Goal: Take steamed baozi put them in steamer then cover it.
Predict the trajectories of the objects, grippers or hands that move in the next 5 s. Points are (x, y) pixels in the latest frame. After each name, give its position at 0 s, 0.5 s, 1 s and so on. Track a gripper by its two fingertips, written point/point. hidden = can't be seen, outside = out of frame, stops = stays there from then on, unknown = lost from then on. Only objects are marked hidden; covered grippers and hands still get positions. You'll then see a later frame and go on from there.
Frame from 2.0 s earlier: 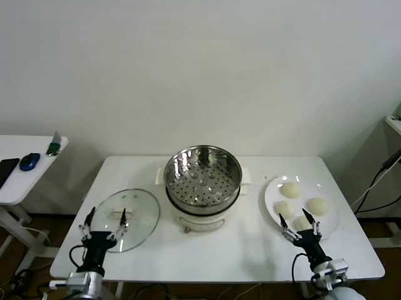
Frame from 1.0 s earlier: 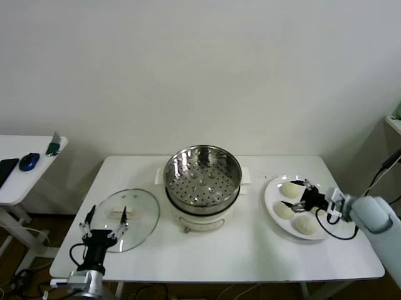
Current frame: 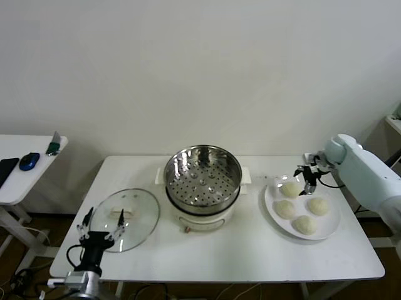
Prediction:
white baozi: (291, 189) (290, 189) (290, 189) (289, 187) (284, 173) (262, 145) (240, 153) (217, 161) (204, 166) stops
robot's right gripper: (295, 177)/(299, 195) (291, 178)/(296, 197) (290, 181)/(295, 198) (291, 181)/(296, 196) (285, 164)/(292, 179) (247, 130)/(261, 142) (204, 138)/(223, 144) (193, 158)/(212, 159) (195, 167)/(215, 166) (197, 164)/(219, 163) (214, 142)/(236, 152)

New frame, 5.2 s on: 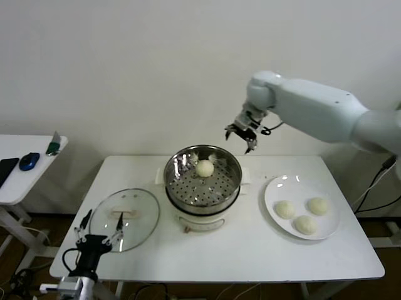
white baozi: (284, 209) (284, 209) (284, 209) (284, 209) (284, 209) (280, 189) (253, 160) (213, 151) (191, 169) (185, 182) (185, 184)
robot's left gripper: (91, 209)/(121, 212) (90, 211)/(121, 213) (89, 213)/(120, 215) (90, 213)/(120, 216) (90, 214)/(121, 216) (91, 214)/(121, 217) (97, 214)/(127, 218) (98, 214)/(129, 218) (97, 212)/(128, 217) stops
robot's right gripper: (233, 140)/(250, 156) (279, 174)/(287, 194) (288, 195)/(294, 215) (284, 200)/(290, 220) (284, 201)/(288, 217) (282, 186)/(284, 201) (257, 144)/(258, 160) (209, 144)/(210, 161) (188, 166)/(190, 183) (186, 174)/(189, 191) (191, 168)/(195, 188)

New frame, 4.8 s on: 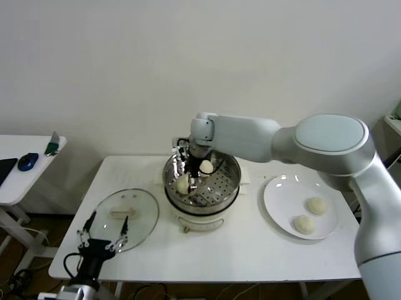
white baozi: (305, 225) (305, 225) (305, 225) (305, 225) (305, 225) (304, 224) (288, 205) (270, 182) (251, 158) (231, 170) (211, 191)
robot's left gripper: (96, 211)/(127, 216) (94, 212)/(125, 216) (93, 213)/(124, 216) (92, 216)/(124, 219) (93, 217)/(124, 220) (93, 218)/(124, 222) (94, 219)/(124, 222) (94, 219)/(125, 223) (95, 222)/(125, 225) stops
robot's right gripper: (187, 172)/(190, 192) (212, 157)/(217, 177) (269, 170)/(278, 191) (299, 198)/(309, 218) (303, 213)/(314, 233) (301, 215)/(311, 234) (299, 214)/(308, 231) (283, 185)/(296, 199) (246, 151)/(265, 159) (208, 171)/(228, 173) (199, 193)/(219, 192)

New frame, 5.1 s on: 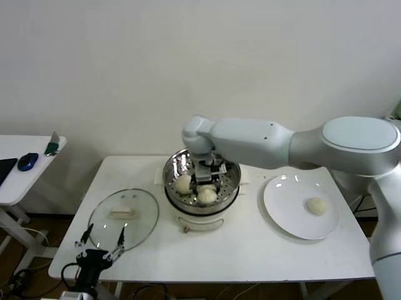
white baozi: (317, 206) (317, 206) (317, 206) (317, 206) (317, 206) (317, 206) (317, 206) (316, 205) (311, 197) (286, 164) (245, 145)
robot's left gripper: (93, 223)/(123, 227) (93, 224)/(123, 227) (92, 223)/(123, 226) (94, 221)/(124, 225) (94, 224)/(124, 228) (94, 226)/(124, 229) (94, 226)/(124, 229) (94, 226)/(124, 230) (94, 226)/(124, 230) (99, 225)/(129, 228) (101, 224)/(132, 228)
robot's right gripper: (199, 195)/(219, 194) (196, 196)/(220, 194) (207, 170)/(232, 174) (265, 154)/(280, 172) (305, 178)/(315, 198) (318, 191)/(326, 210) (316, 196)/(325, 215) (316, 197)/(322, 213) (314, 194)/(319, 209) (288, 156)/(291, 170) (243, 132)/(245, 147)

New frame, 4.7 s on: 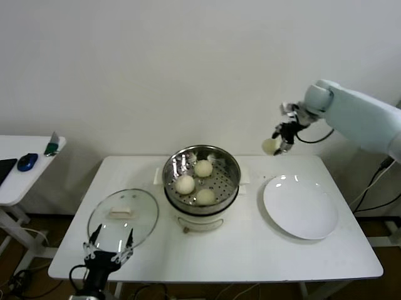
white baozi: (271, 146) (227, 144) (216, 167) (218, 175) (219, 181) stops
robot's left gripper: (101, 224)/(131, 228) (100, 222)/(131, 227) (100, 221)/(131, 225) (98, 222)/(128, 226) (97, 221)/(127, 226) (95, 217)/(126, 221) (94, 210)/(125, 214) (86, 205)/(118, 211) (93, 202)/(113, 217) (112, 205)/(119, 221) (117, 202)/(121, 217)
robot's right gripper: (271, 139)/(274, 154) (229, 139)/(231, 154) (219, 161)/(222, 177) (222, 172)/(226, 188) (221, 166)/(226, 185) (217, 141)/(219, 161) (226, 123)/(217, 143) (260, 124)/(243, 140) (289, 156)/(268, 164) (304, 182)/(282, 187) (310, 189)/(287, 193)

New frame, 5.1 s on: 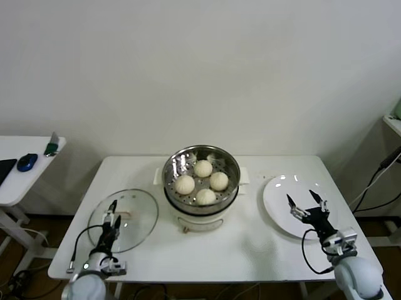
glass lid with white handle: (124, 220) (124, 220) (124, 219) (122, 218) (111, 214) (100, 204) (127, 188) (160, 174) (190, 173) (201, 174) (201, 175)
robot's left gripper: (117, 201)/(122, 216) (117, 194)/(121, 208) (120, 193)/(123, 204) (123, 199)/(123, 202) (112, 194)/(112, 195) (92, 179)/(93, 181) (109, 159)/(109, 161) (158, 150)/(158, 151) (192, 146)/(193, 147) (202, 150)/(202, 151) (200, 151)/(200, 153)
robot's right gripper: (311, 190)/(288, 194) (311, 193)/(289, 198) (309, 194)/(286, 199) (306, 194)/(284, 199) (306, 191)/(284, 197) (304, 185)/(283, 191) (296, 183)/(275, 189) (302, 184)/(280, 190) (312, 184)/(290, 190) (316, 187)/(293, 192) (316, 187)/(294, 192)

